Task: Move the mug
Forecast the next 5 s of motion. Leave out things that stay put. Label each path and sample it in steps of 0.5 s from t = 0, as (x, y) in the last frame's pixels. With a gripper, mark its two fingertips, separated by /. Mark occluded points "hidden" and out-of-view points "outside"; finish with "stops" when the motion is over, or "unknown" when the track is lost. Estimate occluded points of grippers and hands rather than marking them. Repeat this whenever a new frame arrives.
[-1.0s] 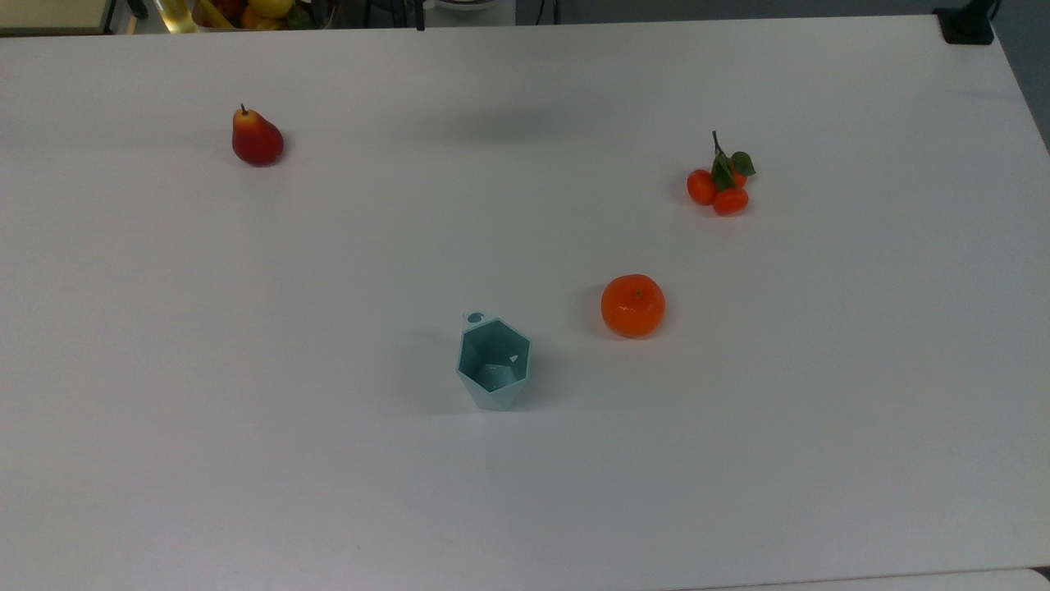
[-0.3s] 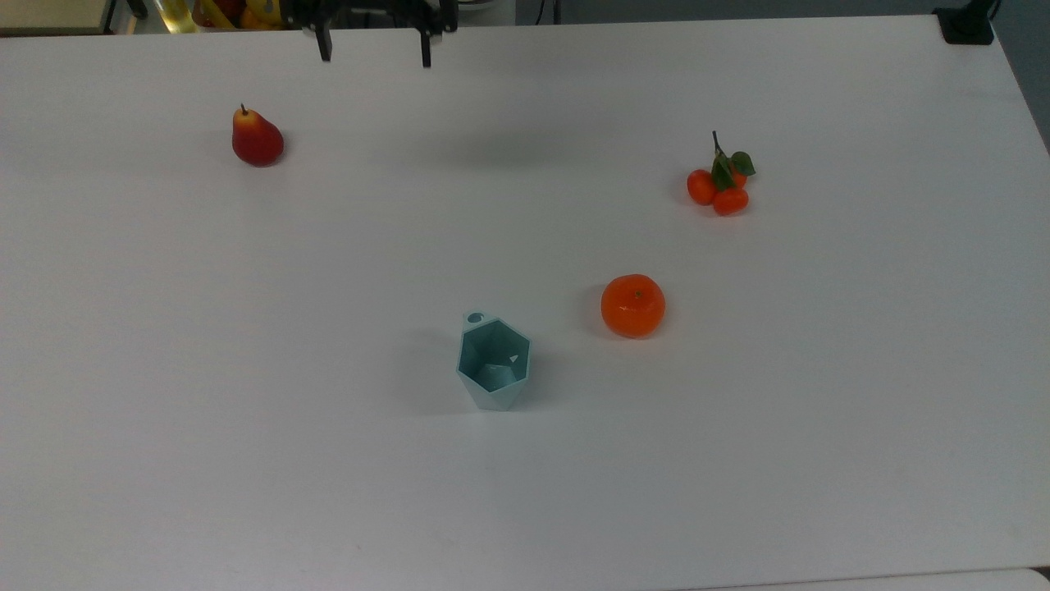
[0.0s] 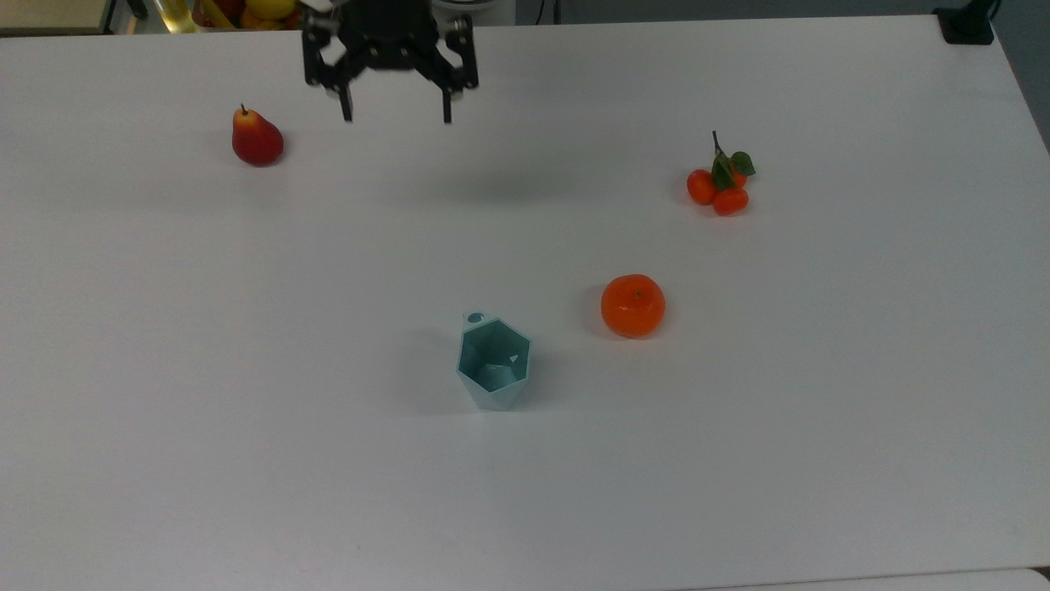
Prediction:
teal hexagonal mug: (494, 361) (494, 361) (494, 361) (495, 363) (484, 370) (458, 325) (435, 227) (432, 196) (439, 200) stops
black two-finger gripper: (348, 120)/(448, 122) (396, 238)/(487, 231) (438, 318)/(521, 305) (462, 341)/(506, 332) (461, 335)/(489, 330) (442, 285)/(472, 285) (423, 187)/(454, 189) (423, 157)/(453, 162) (419, 161)/(470, 170) (404, 135)/(482, 148) (383, 61)/(476, 76)

